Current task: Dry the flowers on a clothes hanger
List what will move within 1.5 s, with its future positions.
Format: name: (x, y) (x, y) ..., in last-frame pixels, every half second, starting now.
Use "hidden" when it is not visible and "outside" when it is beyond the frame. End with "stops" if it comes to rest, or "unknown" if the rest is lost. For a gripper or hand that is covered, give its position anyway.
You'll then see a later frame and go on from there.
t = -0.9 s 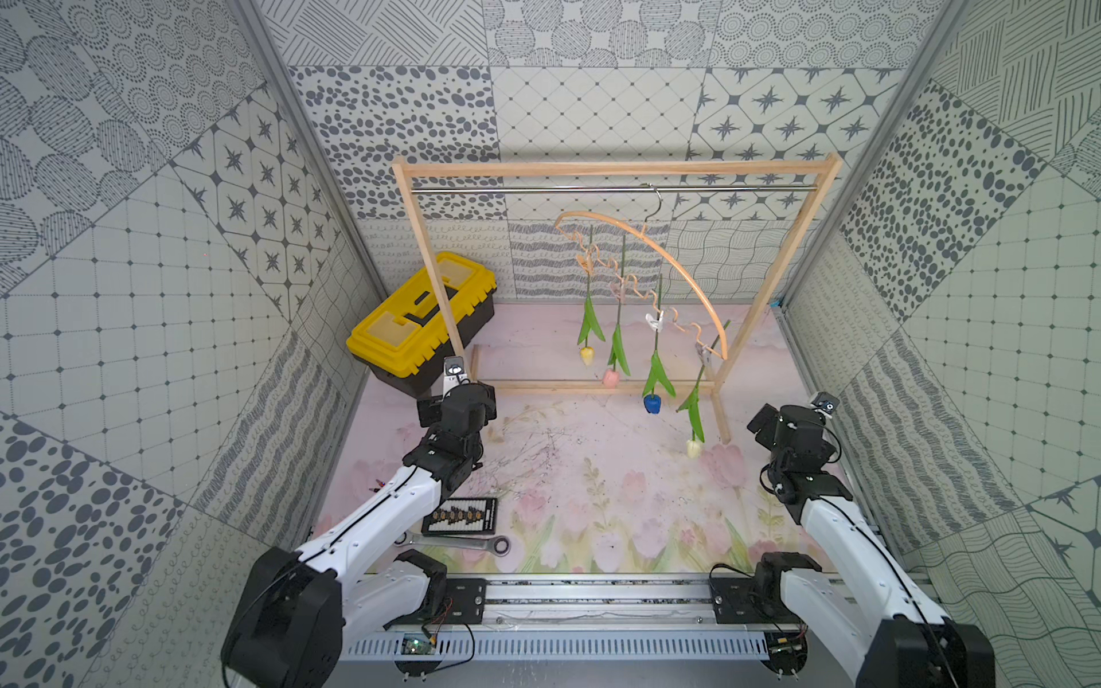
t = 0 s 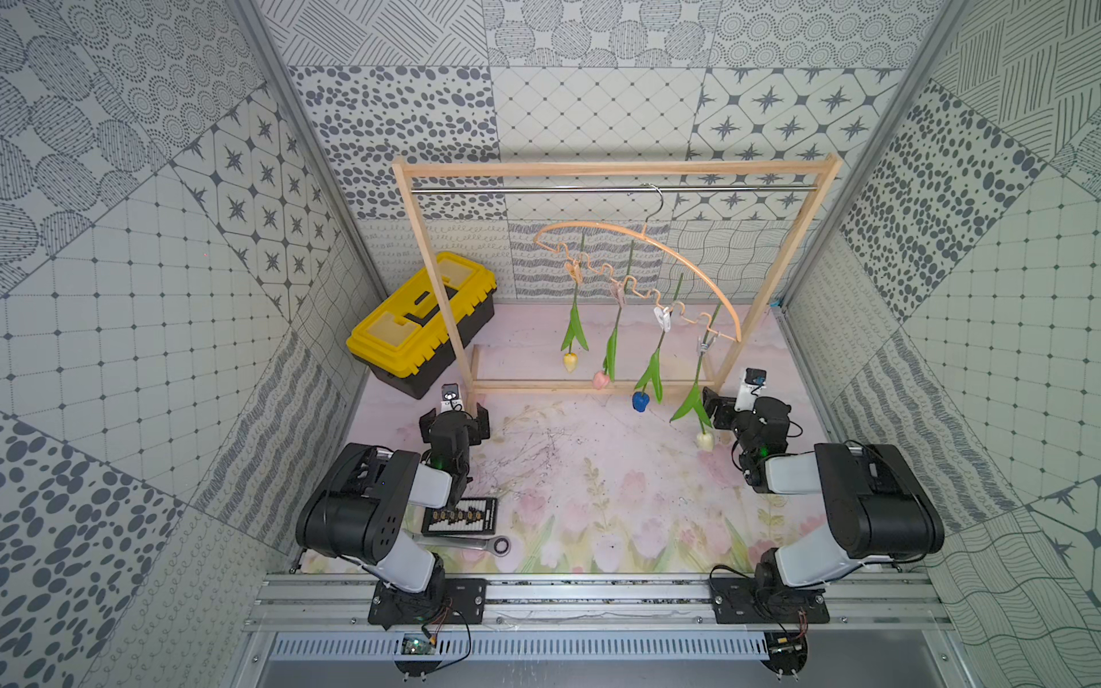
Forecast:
yellow tulip: (575, 316) (585, 301) stops
cream white tulip: (695, 396) (674, 380) (678, 413) (662, 404)

